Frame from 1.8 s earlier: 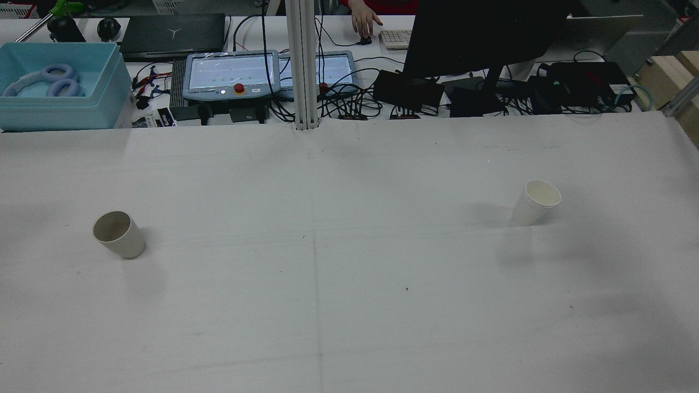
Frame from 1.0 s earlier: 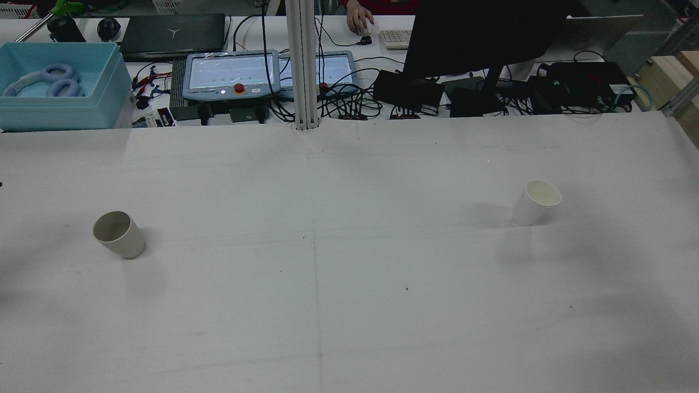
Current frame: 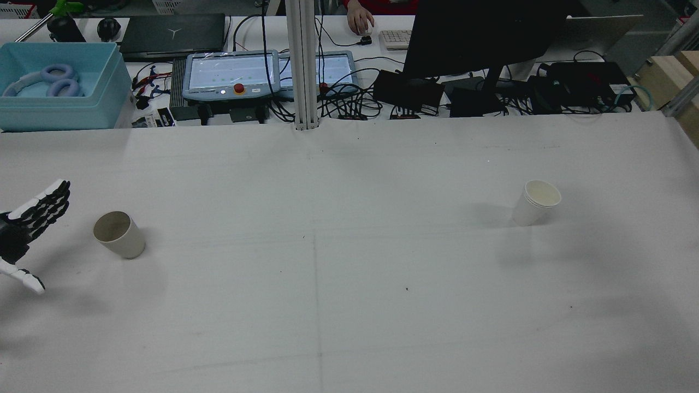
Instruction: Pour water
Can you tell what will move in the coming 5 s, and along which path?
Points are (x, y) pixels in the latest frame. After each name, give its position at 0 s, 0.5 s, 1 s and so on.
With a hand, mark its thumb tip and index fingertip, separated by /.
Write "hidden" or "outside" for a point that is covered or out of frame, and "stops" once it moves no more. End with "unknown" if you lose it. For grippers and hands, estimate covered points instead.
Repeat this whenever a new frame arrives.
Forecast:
left robot hand: (45, 291)/(64, 180) (66, 287)/(85, 183) (81, 286)/(95, 185) (97, 286)/(106, 187) (111, 283)/(117, 186) (118, 281)/(122, 186) (129, 276)/(133, 184) (136, 274)/(140, 181) (132, 273)/(136, 182) (129, 272)/(134, 184) (133, 271)/(137, 189)

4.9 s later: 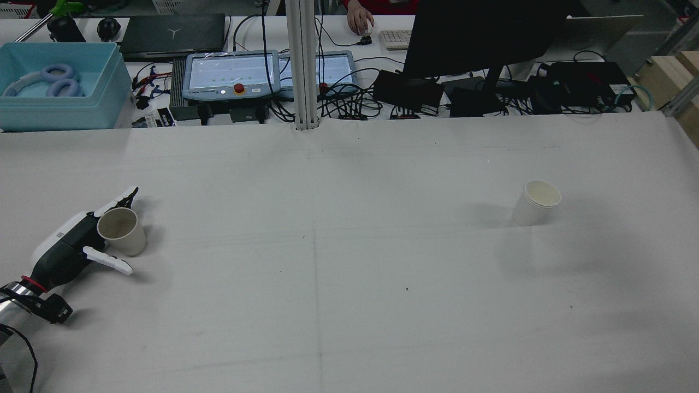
beige paper cup: (122, 231) (121, 231) (120, 231) (118, 231) (117, 226) (116, 212) (118, 196) (122, 185) (121, 177) (119, 172) (115, 166)
left robot hand: (132, 273)/(137, 187) (137, 265)/(138, 198) (143, 257)/(140, 209) (145, 250)/(140, 217) (144, 244)/(138, 213) (145, 230)/(138, 199) (147, 215)/(141, 183) (151, 204)/(145, 172) (150, 195)/(142, 163) (149, 190)/(141, 158) (145, 185)/(137, 153)
right robot hand: outside outside outside outside outside outside outside (635, 170)/(603, 104) (605, 197)/(578, 125) (590, 210)/(566, 140) (567, 223)/(544, 150)

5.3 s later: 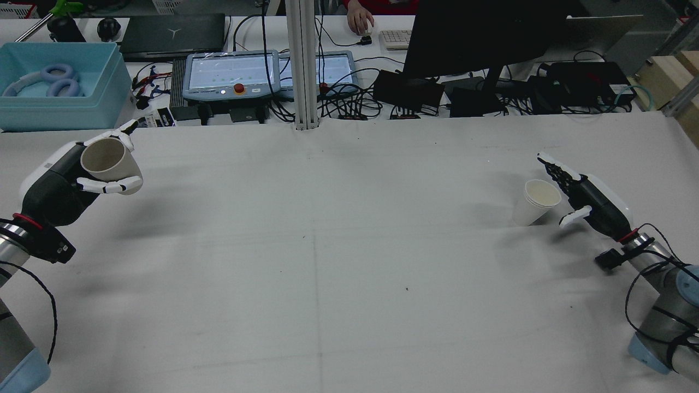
beige paper cup: (111, 164) (108, 161) (108, 160) (105, 157) (102, 155) (99, 152) (98, 151) (98, 151) (98, 151) (96, 149) (92, 146)
left robot hand: (141, 182)/(133, 150) (139, 179)/(130, 146) (138, 177)/(130, 146) (136, 174)/(127, 143) (134, 172)/(125, 140) (131, 170)/(122, 138) (130, 168)/(121, 136) (130, 168)/(121, 136) (130, 168)/(121, 136) (128, 167)/(119, 135) (124, 164)/(115, 132)
right robot hand: (560, 226)/(537, 154) (549, 231)/(528, 160) (543, 232)/(525, 163) (538, 232)/(522, 162) (534, 229)/(519, 160) (539, 228)/(525, 160) (543, 229)/(529, 162) (542, 228)/(529, 162) (538, 227)/(525, 162) (532, 225)/(520, 161) (525, 219)/(518, 175)

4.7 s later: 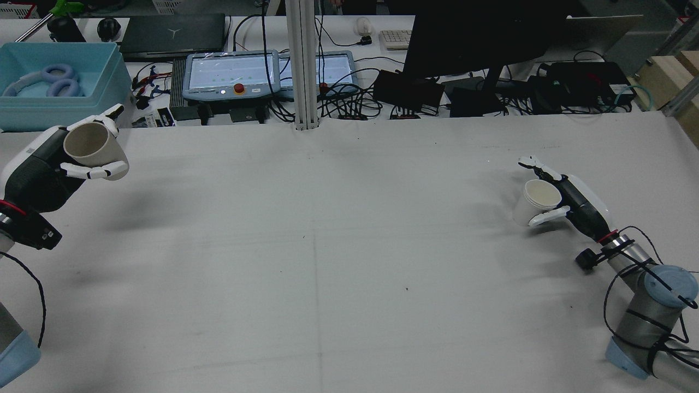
beige paper cup: (95, 148) (91, 145) (90, 143) (91, 140) (145, 154) (240, 207) (321, 259) (368, 268) (387, 248) (384, 234) (412, 248)
white paper cup: (536, 203) (538, 201) (540, 190) (543, 174) (536, 151) (529, 138) (505, 144) (476, 161) (468, 177) (477, 176) (481, 166)
left robot hand: (127, 166)/(118, 134) (123, 164)/(114, 131) (121, 161)/(113, 128) (121, 158)/(113, 126) (174, 175)/(170, 140) (262, 233)/(264, 195) (339, 288)/(345, 249) (385, 297)/(391, 256) (403, 276)/(408, 236) (401, 260)/(405, 221) (427, 275)/(433, 235)
right robot hand: (530, 225)/(519, 160) (523, 217)/(518, 181) (519, 206)/(520, 180) (518, 193)/(523, 166) (508, 170)/(512, 144) (499, 157)/(504, 129) (479, 163)/(479, 134) (458, 183)/(451, 151) (458, 204)/(445, 164) (478, 203)/(457, 157) (488, 191)/(464, 141)

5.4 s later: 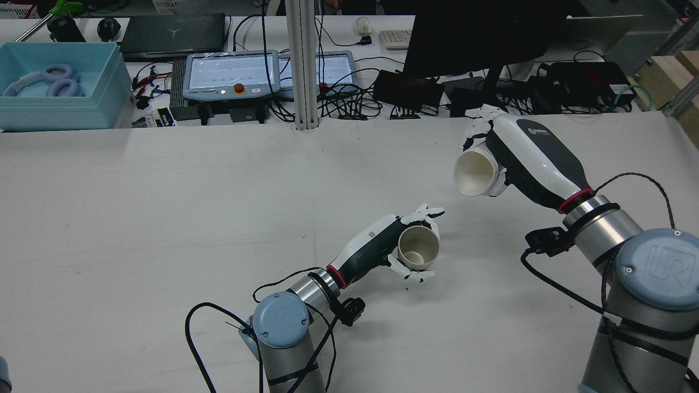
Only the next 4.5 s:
beige paper cup: (418, 248) (425, 242) (427, 240) (423, 230) (402, 198) (307, 154) (202, 115) (142, 138) (102, 172) (80, 191)
white paper cup: (478, 170) (468, 190) (469, 193) (498, 170) (569, 125) (594, 161) (559, 286) (608, 359) (606, 391) hidden
left robot hand: (434, 274)/(439, 235) (441, 269)/(445, 229) (443, 267)/(446, 226) (438, 257)/(442, 216) (418, 225)/(421, 184) (325, 178)/(327, 144) (221, 139)/(223, 107) (163, 159)/(164, 128) (123, 190)/(123, 160) (100, 210)/(102, 179)
right robot hand: (489, 195)/(465, 143) (480, 213)/(454, 163) (482, 217)/(455, 168) (504, 196)/(482, 146) (550, 156)/(538, 113) (583, 133)/(578, 92) (607, 140)/(591, 81) (623, 162)/(607, 106) (625, 167)/(611, 115) (627, 160)/(614, 108)
human hand: outside outside outside outside outside outside outside outside (338, 7)/(333, 15) (368, 18)/(365, 34)

